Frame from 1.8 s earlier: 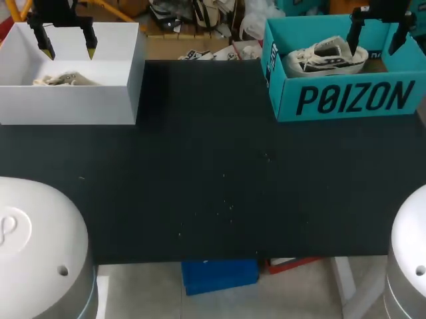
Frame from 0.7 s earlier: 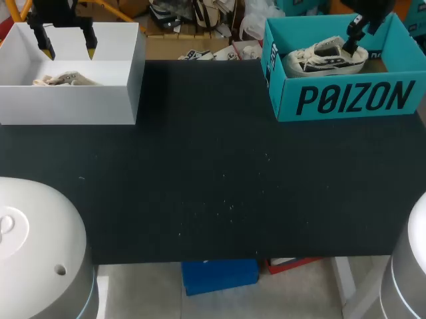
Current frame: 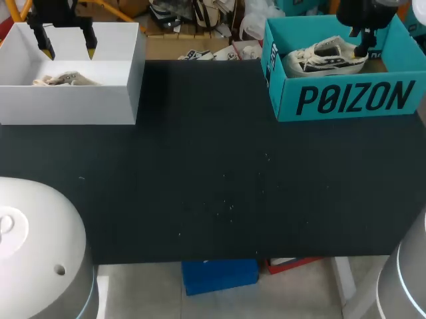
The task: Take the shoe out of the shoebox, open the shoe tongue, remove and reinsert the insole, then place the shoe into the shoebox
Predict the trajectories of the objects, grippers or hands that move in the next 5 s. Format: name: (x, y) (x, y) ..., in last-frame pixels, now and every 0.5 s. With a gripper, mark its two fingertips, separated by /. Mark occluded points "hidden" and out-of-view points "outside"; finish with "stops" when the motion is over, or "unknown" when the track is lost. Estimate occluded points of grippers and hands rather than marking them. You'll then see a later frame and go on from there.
black and white canvas sneaker: (326, 60) (326, 60) (326, 60) (325, 62) (326, 60) (334, 51) (334, 39) (309, 59) (283, 80) (258, 103) (235, 137)
robot's right gripper: (353, 58)/(352, 38) (343, 60)/(341, 48) (334, 66)/(333, 57) (329, 75)/(328, 66) (329, 69)/(329, 69) (337, 59)/(337, 59) (339, 47)/(339, 46) (345, 33)/(345, 33) (310, 61)/(310, 61) (262, 118)/(262, 117) (237, 152)/(237, 151)

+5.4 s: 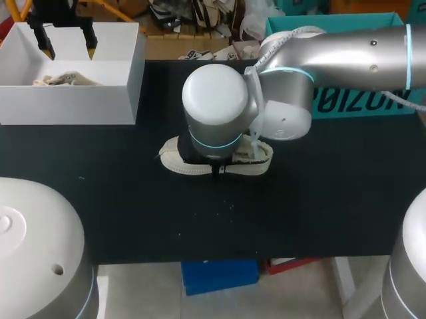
black and white canvas sneaker: (216, 152) (206, 162) stops
robot's right gripper: (219, 166)/(219, 165) (207, 178)/(208, 170) (210, 178)/(211, 147) (225, 163)/(224, 132) (233, 164)/(231, 133) (233, 164)/(232, 133) (240, 160)/(241, 131) (246, 164)/(250, 135) (248, 169)/(250, 143) (246, 174)/(249, 149) (241, 180)/(244, 156)

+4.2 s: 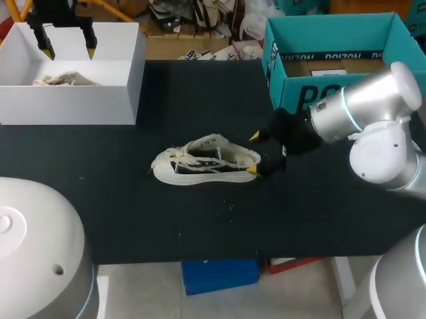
robot's left gripper: (54, 57)/(89, 57) (54, 57)/(89, 57) (54, 57)/(89, 57) (54, 57)/(89, 57) (54, 57)/(89, 57) (89, 64)/(126, 67) (96, 73)/(134, 77) (125, 89)/(162, 98) (138, 100)/(175, 109) (157, 109)/(193, 116) (175, 128)/(210, 135)
robot's right gripper: (247, 171)/(250, 145) (245, 176)/(248, 152) (239, 181)/(242, 157) stops

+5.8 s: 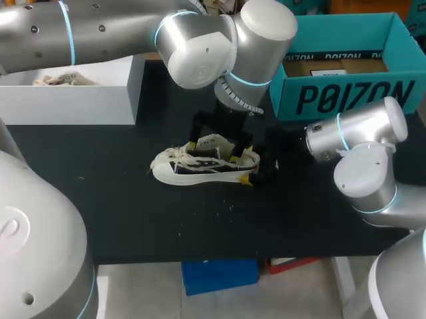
robot's left gripper: (195, 147)/(227, 158) (191, 151)/(219, 163) (203, 154)/(209, 156) (207, 144)/(207, 145) (194, 139)/(195, 139) (175, 150)/(176, 150) (166, 154)/(167, 154) (149, 153)/(169, 157) (133, 157)/(166, 163) (143, 135)/(174, 144) (187, 130)/(193, 133)

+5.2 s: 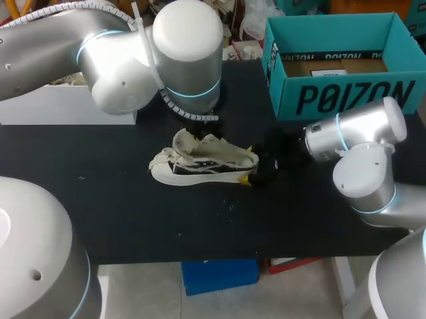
robot's left gripper: (198, 136)/(198, 136) (201, 136)/(201, 136) (199, 143)/(199, 143) (208, 138)/(208, 138) (209, 146)/(209, 146) (211, 146)/(211, 146) (211, 155)/(211, 155) (210, 168)/(210, 168) (213, 177)/(213, 177) (214, 173)/(213, 178) (209, 172)/(209, 179)

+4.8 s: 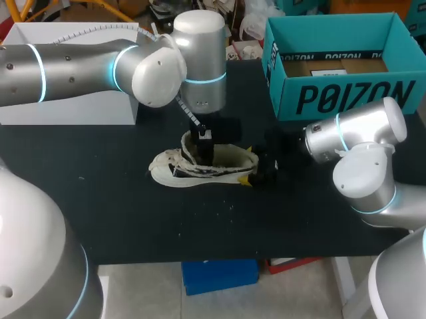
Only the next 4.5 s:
white and blue insole: hidden hidden hidden hidden hidden (207, 165) (208, 163) (211, 163) (215, 164) (216, 163)
robot's left gripper: (210, 173)/(209, 179) (206, 171)/(207, 180) (204, 165)/(204, 174) (202, 163)/(203, 171) (205, 171)/(205, 172) (204, 167)/(204, 168) (207, 162)/(207, 163) (217, 161)/(216, 171) (227, 155)/(224, 171) (233, 154)/(231, 166)

